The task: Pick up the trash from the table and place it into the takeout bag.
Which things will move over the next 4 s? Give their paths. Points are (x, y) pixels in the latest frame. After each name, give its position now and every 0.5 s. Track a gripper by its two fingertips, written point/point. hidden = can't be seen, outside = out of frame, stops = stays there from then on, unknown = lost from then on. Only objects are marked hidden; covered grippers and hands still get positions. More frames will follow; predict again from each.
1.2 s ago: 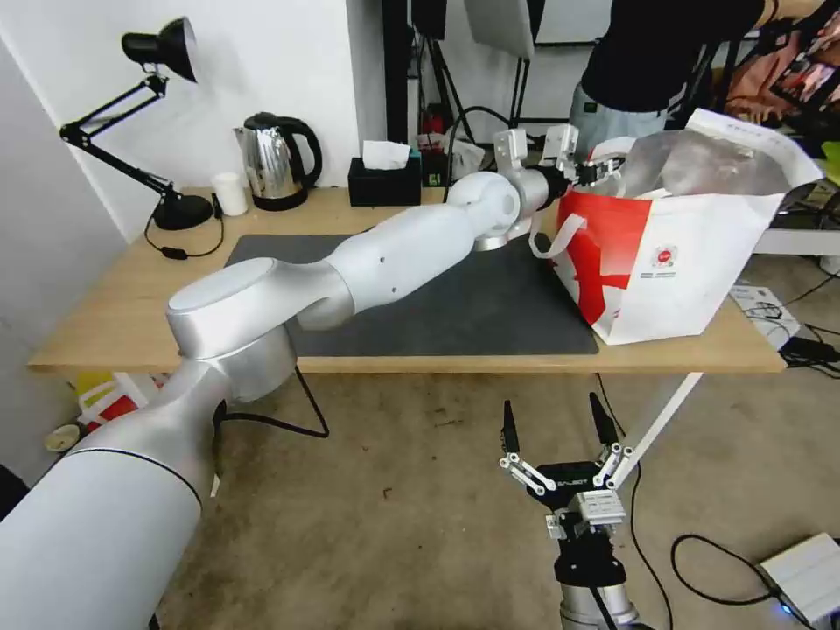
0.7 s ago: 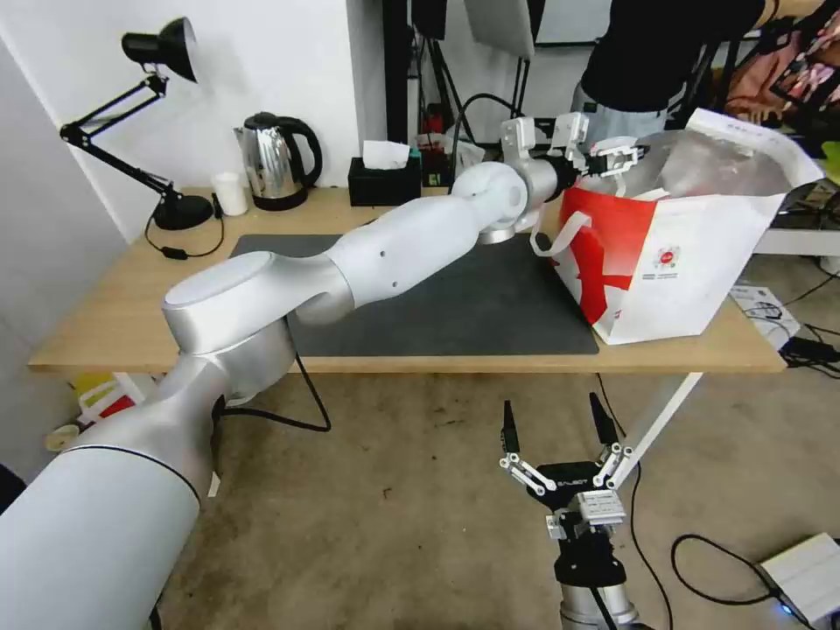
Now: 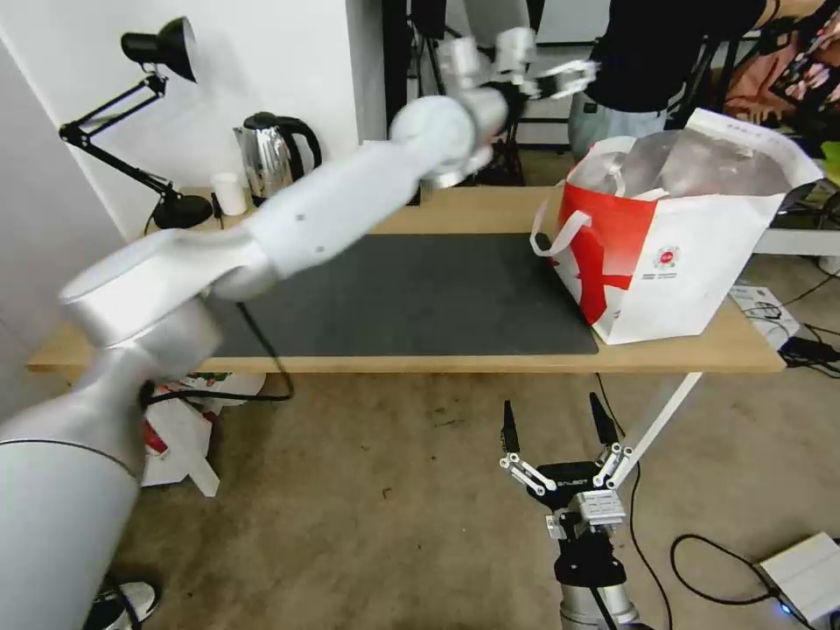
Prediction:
left gripper: (589, 64)/(614, 63) (428, 79)/(466, 74) (285, 124)/(346, 134) (231, 197)/(308, 221) (215, 294)/(299, 301) (248, 358)/(329, 361) (254, 371)/(333, 375) (260, 384)/(338, 389) (264, 391)/(340, 398)

